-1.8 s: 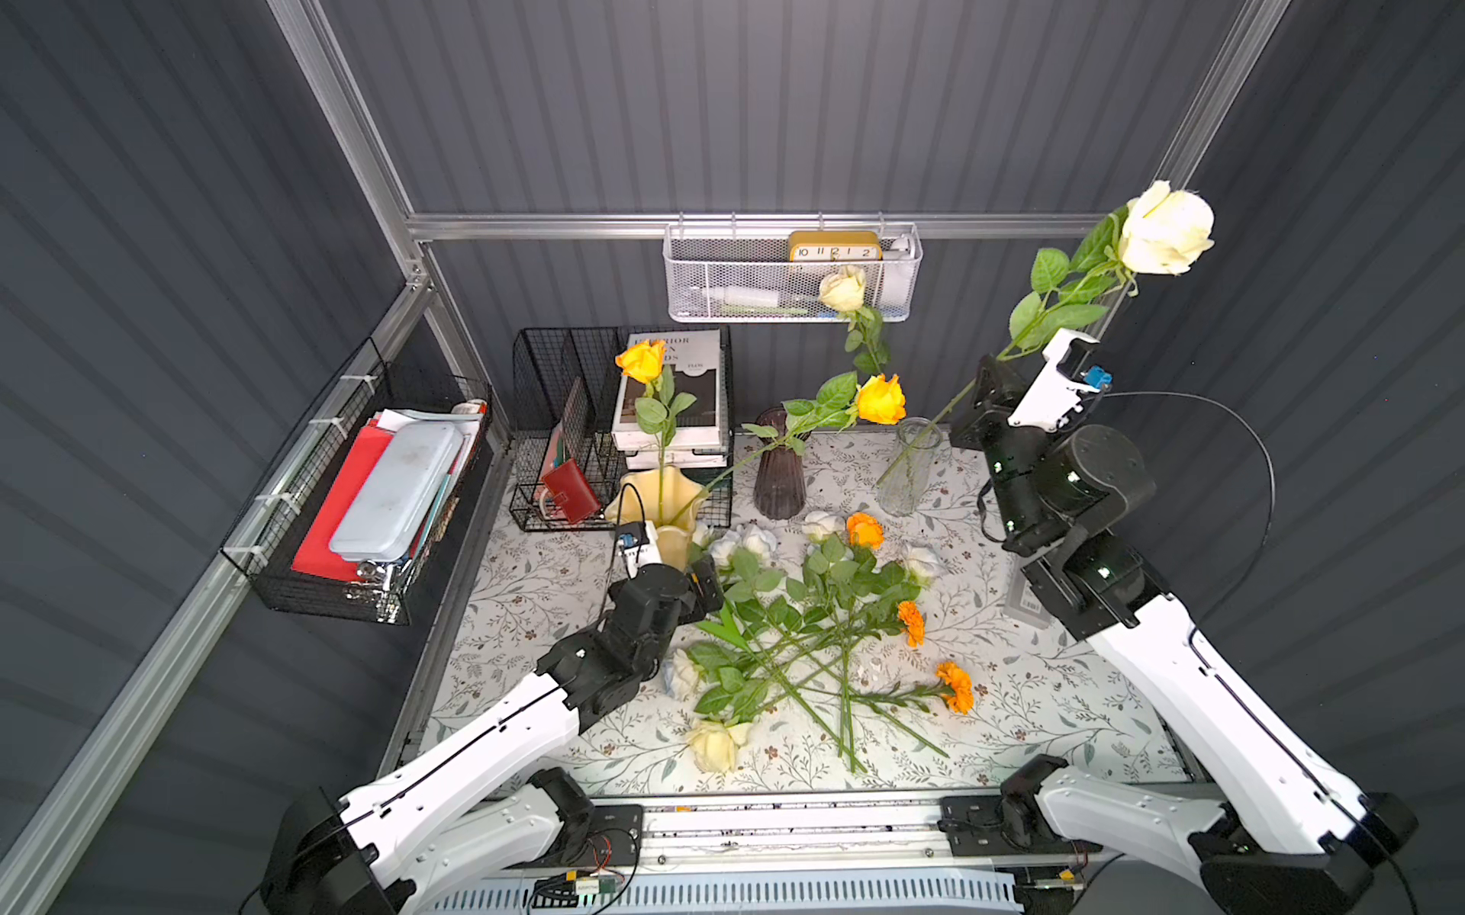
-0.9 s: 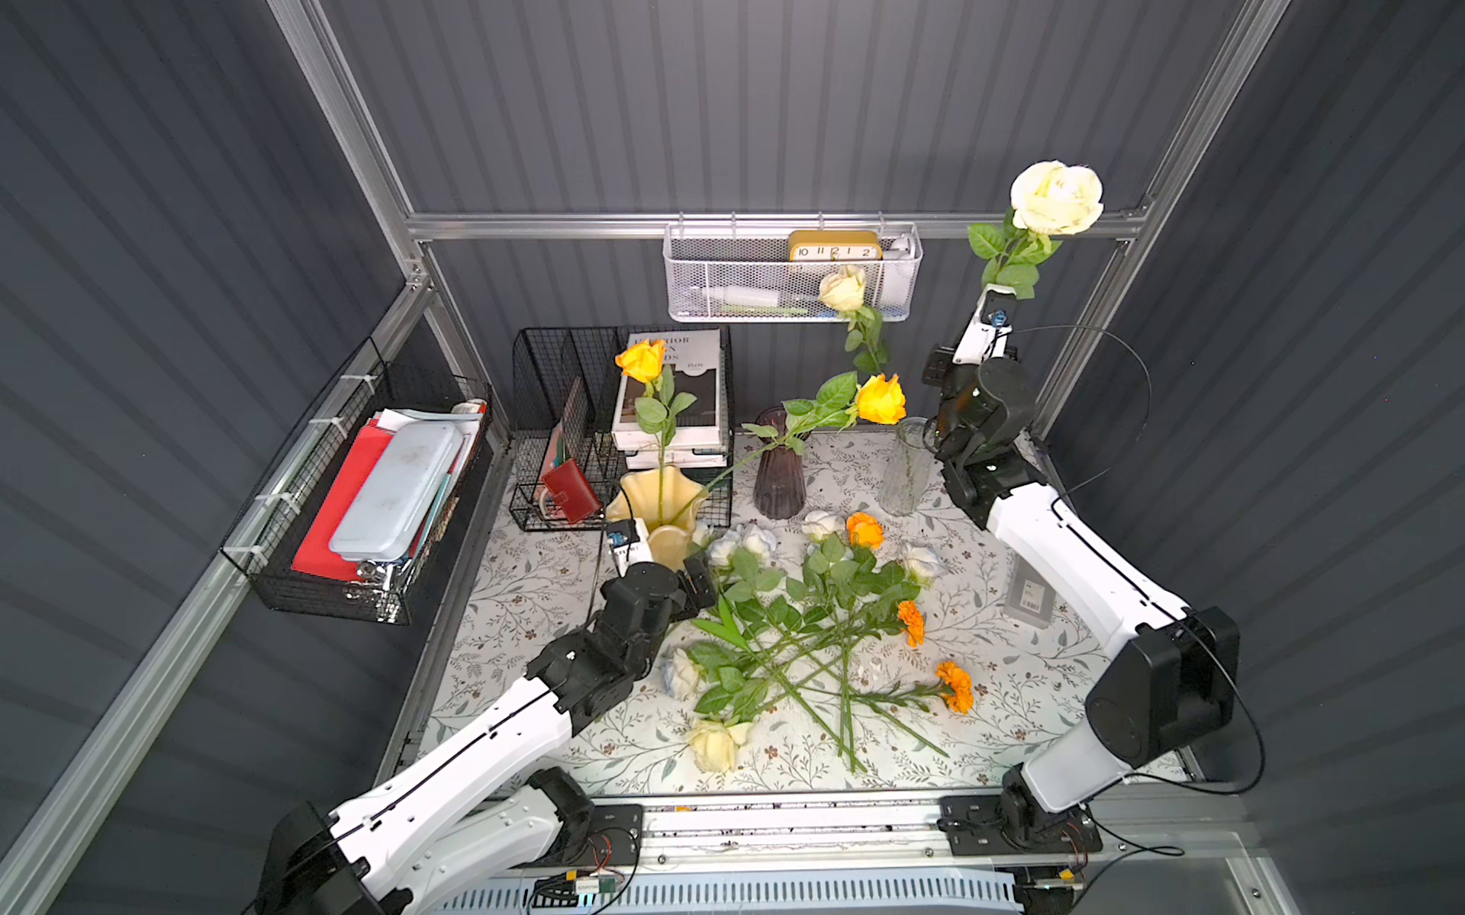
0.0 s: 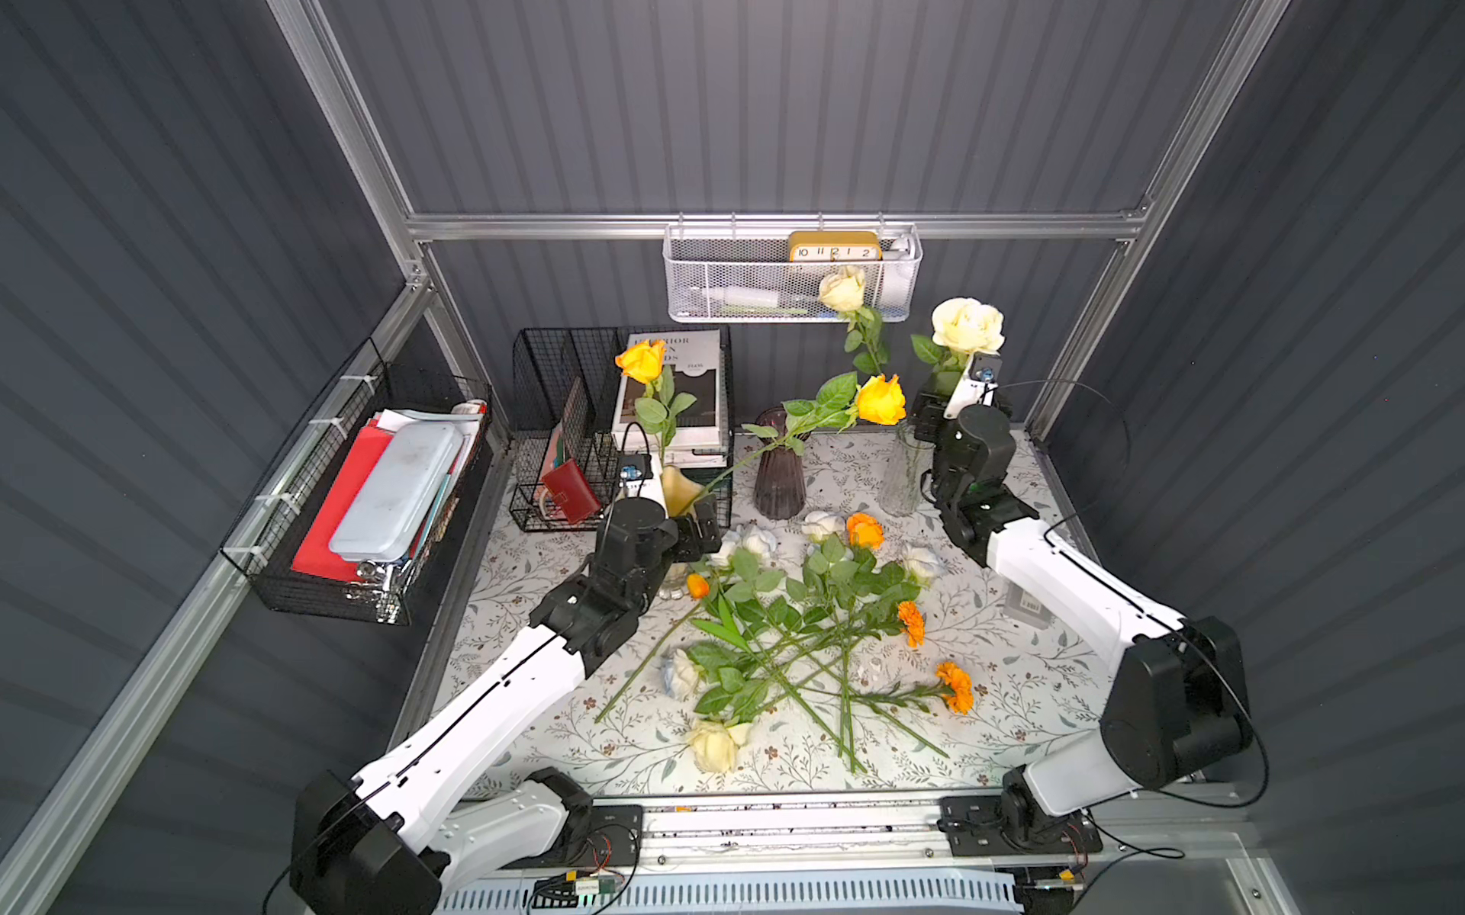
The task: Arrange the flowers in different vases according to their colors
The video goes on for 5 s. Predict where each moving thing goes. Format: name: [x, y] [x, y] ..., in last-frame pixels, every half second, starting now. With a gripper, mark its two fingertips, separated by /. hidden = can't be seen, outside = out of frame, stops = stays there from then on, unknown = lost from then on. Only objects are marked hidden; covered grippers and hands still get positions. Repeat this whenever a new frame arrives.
cream rose: [950, 368] [932, 391] [907, 387] [887, 380] [868, 373] stops
yellow rose: [808, 421] [808, 421] [808, 421] [750, 395] [691, 368] stops
pale blue rose: [806, 586] [806, 586] [806, 586] [806, 586] [806, 586] [806, 586] [806, 586] [806, 586] [806, 586] [805, 562] [813, 454]
robot's left gripper: [649, 503]/[710, 499] [665, 474]/[727, 480] [692, 462]/[750, 481] [697, 438]/[746, 455] [633, 425]/[692, 431] [660, 451]/[722, 455] [676, 506]/[738, 508] [685, 520]/[747, 524] stops
robot's right gripper: [931, 377]/[985, 385] [944, 397]/[999, 406] [944, 422]/[996, 431] [942, 439]/[984, 445] [942, 465]/[982, 470] [894, 519]/[934, 516] [840, 614]/[865, 611] [829, 621]/[848, 619] [830, 623]/[842, 621] [832, 618]/[834, 618] [844, 551]/[845, 551]

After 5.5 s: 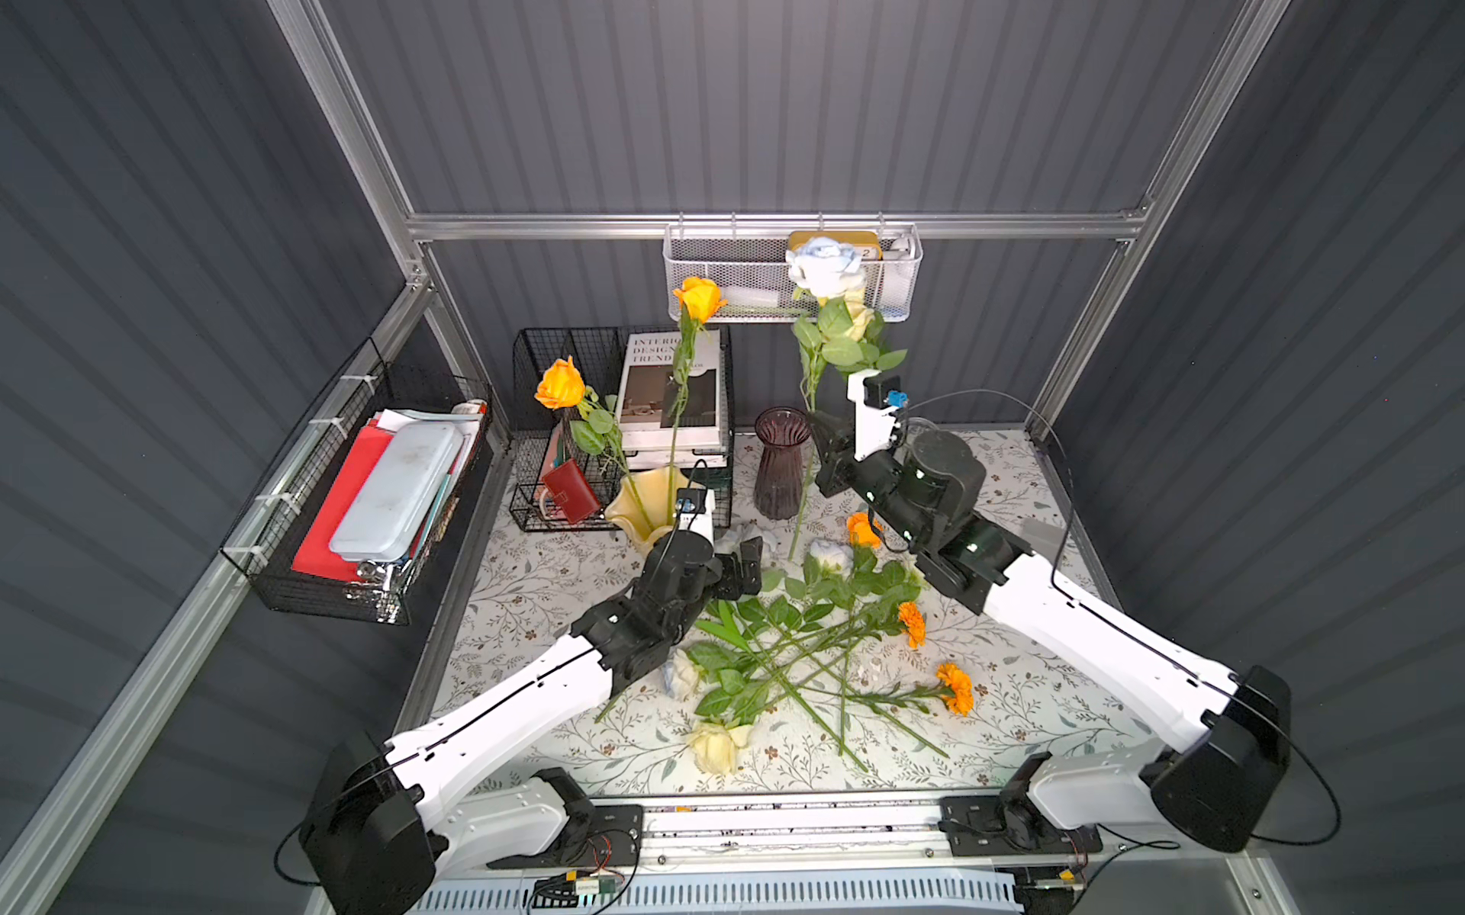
pale blue rose: [822, 345] [797, 321] [772, 296] [747, 350] [737, 393] stops
robot's left gripper: [698, 535]/[757, 541] [700, 544]/[758, 551] [704, 545]/[762, 552] [705, 547]/[763, 554] [705, 548]/[762, 555] [712, 557]/[767, 566] [714, 565]/[769, 574] stops
robot's right gripper: [809, 417]/[811, 417] [767, 333]/[768, 332] [758, 330]/[760, 329] [751, 388]/[794, 366] [811, 440]/[849, 428] [821, 605]/[847, 607] [798, 654]/[821, 643] [795, 682]/[809, 649] [799, 668]/[806, 643] [792, 669]/[798, 646] [789, 664]/[792, 651]

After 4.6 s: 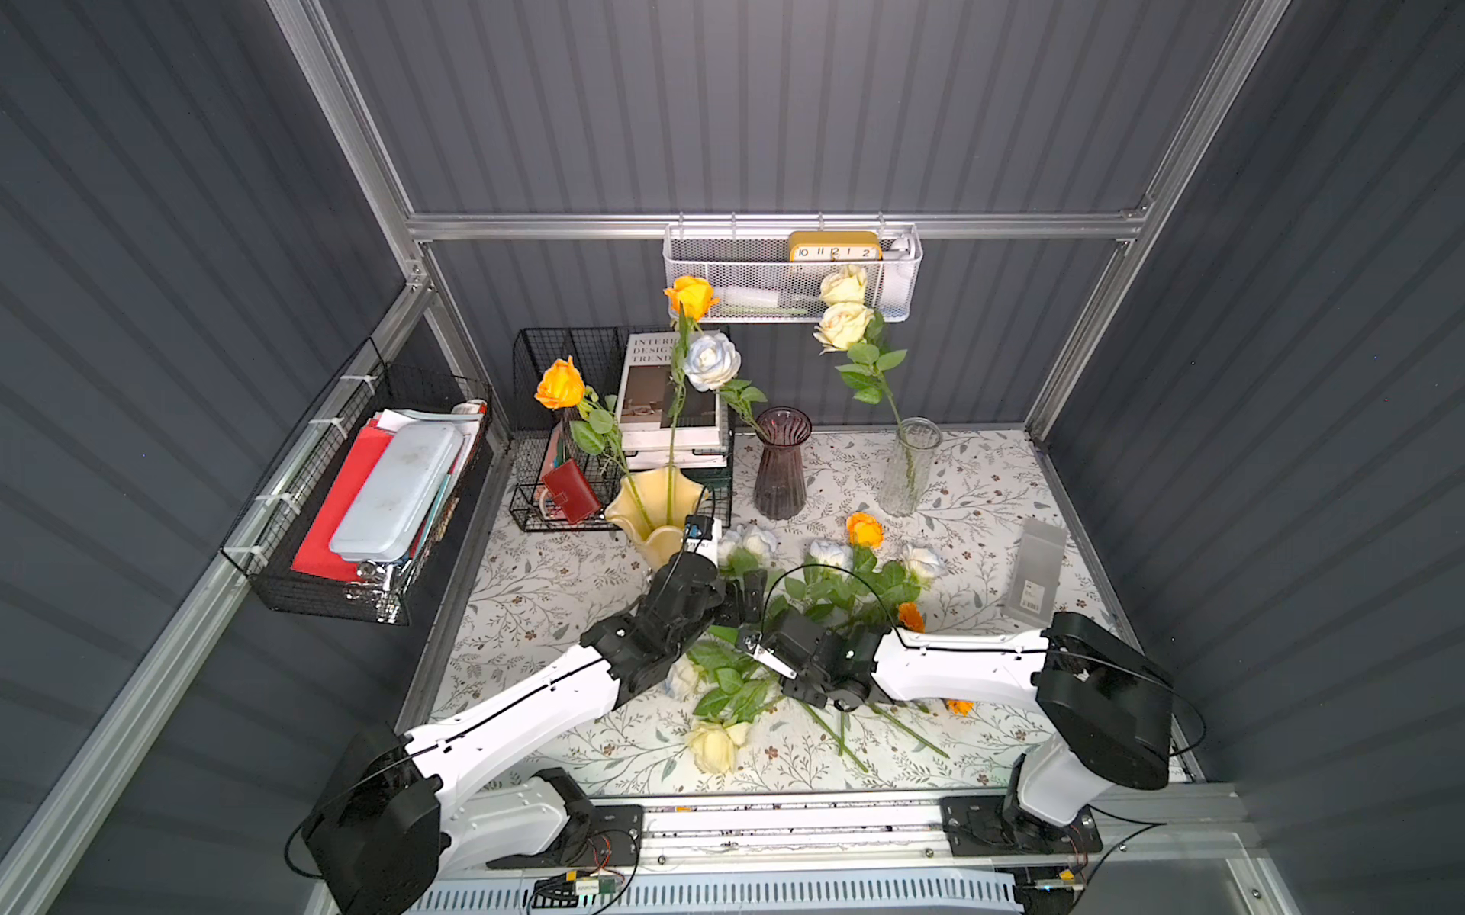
cream rose: [746, 707] [744, 702] [744, 703] [746, 707] [744, 702] [735, 675] [749, 634] [765, 599] [750, 635] [732, 673] [732, 667]
orange marigold: [874, 627] [874, 627] [874, 627] [874, 627] [874, 629] [874, 638] [874, 647] [868, 651] [868, 664] stops
robot's left gripper: [707, 567]/[763, 575] [706, 568]/[761, 575] [702, 568]/[758, 575] [693, 562]/[750, 568] [687, 561]/[745, 566] [686, 561]/[744, 566] [671, 555]/[731, 557] [655, 520]/[718, 515] [647, 528]/[711, 523] stops
robot's right gripper: [791, 670]/[797, 648] [789, 662]/[791, 653] [792, 659]/[792, 658] [802, 672]/[801, 644] [796, 667]/[791, 645] [790, 647]/[789, 642] [804, 604]/[805, 602] [813, 587]/[814, 585] [798, 634]/[803, 615] [801, 649]/[805, 627] [799, 667]/[801, 647]

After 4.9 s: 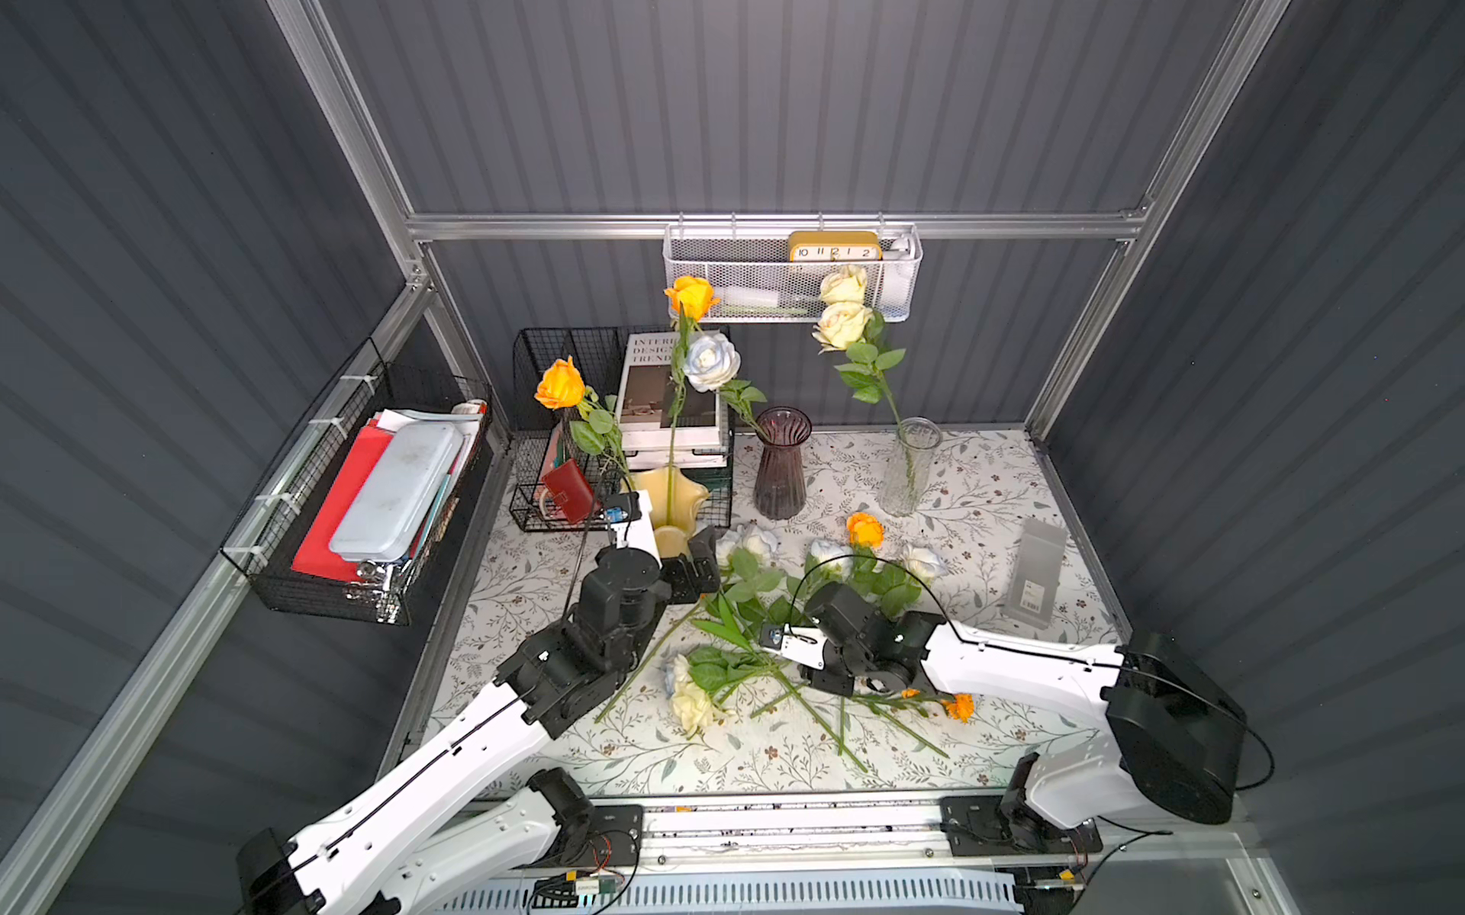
cream rose: [732, 673] [730, 647] [737, 624] [748, 535] [879, 359] [960, 262] [969, 255] [950, 272] [937, 329] [927, 412] [937, 439]
orange marigold: [913, 698] [913, 700] [907, 730] stops
robot's left gripper: [645, 535]/[709, 530] [645, 537]/[708, 533] [645, 538]/[708, 533] [647, 538]/[710, 534] [655, 538]/[717, 535] [667, 538]/[729, 536] [679, 538]/[739, 538] [682, 537]/[742, 538] [682, 539]/[742, 541] [688, 540]/[747, 542] [724, 553]/[778, 561]
robot's right gripper: [801, 667]/[804, 646] [795, 656]/[795, 650] [793, 626]/[793, 624] [815, 550]/[815, 548] [896, 462]/[898, 460] [975, 326]/[978, 326] [942, 317]/[944, 316] [935, 338]/[937, 338] [924, 370]/[942, 368] [915, 402]/[972, 397] [894, 533]/[941, 528]

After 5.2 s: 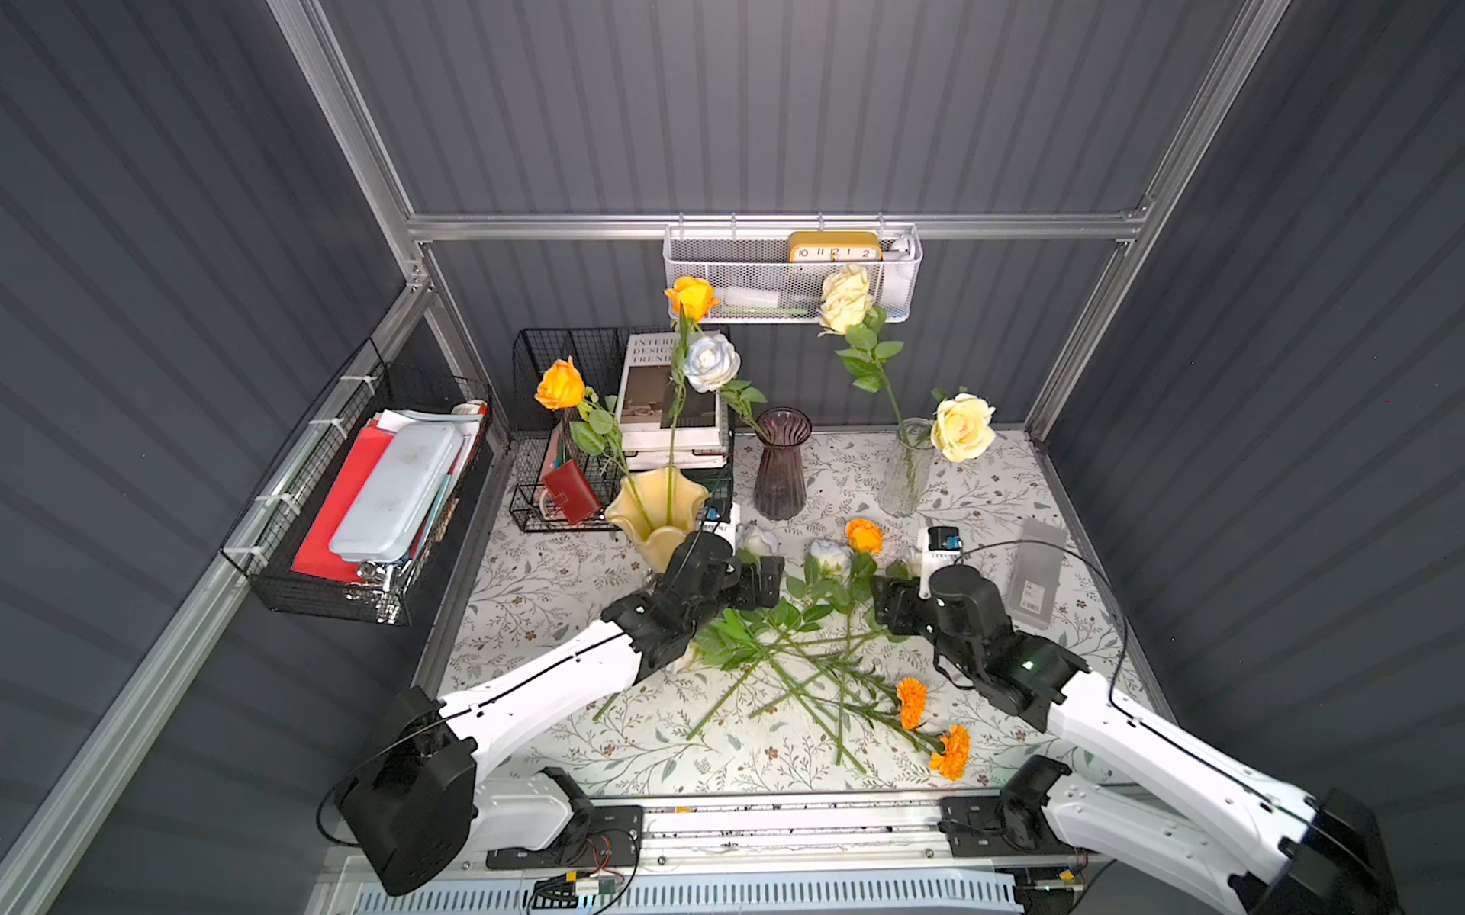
yellow rose: [854, 604] [854, 604] [854, 604] [855, 596] [856, 542] [837, 442] [793, 388] [733, 313] [691, 371] [657, 417] [659, 419]
robot's left gripper: [725, 553]/[780, 561] [719, 564]/[773, 571] [712, 567]/[767, 574] [710, 569]/[765, 575] [708, 572]/[763, 578] [707, 575]/[761, 581] [707, 579]/[761, 584] [704, 614]/[756, 616] [708, 618]/[759, 619] [709, 617]/[760, 618] [718, 598]/[769, 601]
robot's right gripper: [873, 578]/[911, 577] [845, 622]/[873, 626] [836, 616]/[851, 617] [846, 622]/[850, 622] [848, 550]/[850, 550] [831, 477]/[833, 477] [786, 436]/[788, 435] [717, 354]/[719, 353] [659, 367]/[660, 367] [690, 435]/[733, 406] [807, 519]/[847, 512]

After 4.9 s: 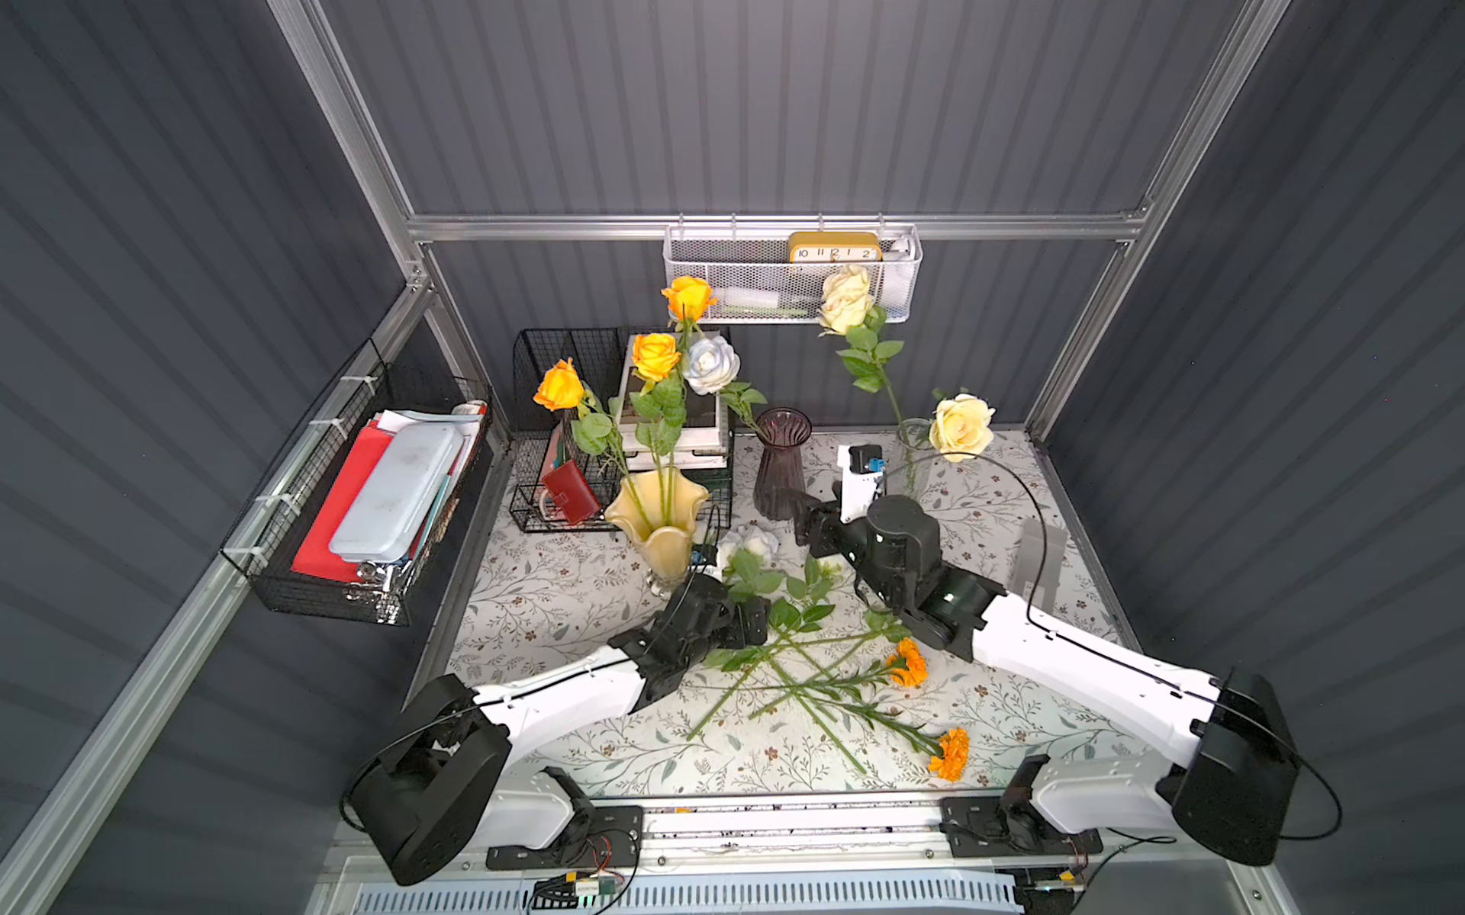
yellow rose: [682, 375] [682, 375] [713, 393] stops
pale blue rose: [737, 393] [737, 393] [753, 413] [760, 421] stops
pale blue rose: [778, 613] [778, 613] [778, 613] [778, 613] [778, 613] [782, 583] [801, 512] [811, 461] [811, 445] [812, 430] [813, 417]
orange marigold: [907, 730] [907, 730] [907, 730] [907, 730] [907, 730] [880, 749] stops
orange marigold: [865, 670] [865, 670] [865, 670] [865, 670] [865, 670] [873, 665] [891, 650] [904, 644] [910, 652] [917, 661] [920, 670]
robot's left gripper: [716, 603]/[767, 605] [712, 582]/[763, 579] [687, 570]/[738, 559] [688, 572]/[739, 561] [687, 575]/[738, 564] [691, 588]/[741, 579] [701, 595]/[751, 590] [784, 649]/[826, 672] [835, 695]/[852, 709] [843, 715]/[844, 716] [852, 765]/[852, 766]
robot's right gripper: [789, 491]/[830, 481] [810, 584]/[839, 575] [770, 626]/[787, 616] [774, 634]/[788, 626] [774, 635]/[783, 630] [783, 616]/[785, 615] [813, 542]/[815, 541] [815, 489]/[817, 488] [816, 479]/[817, 478] stops

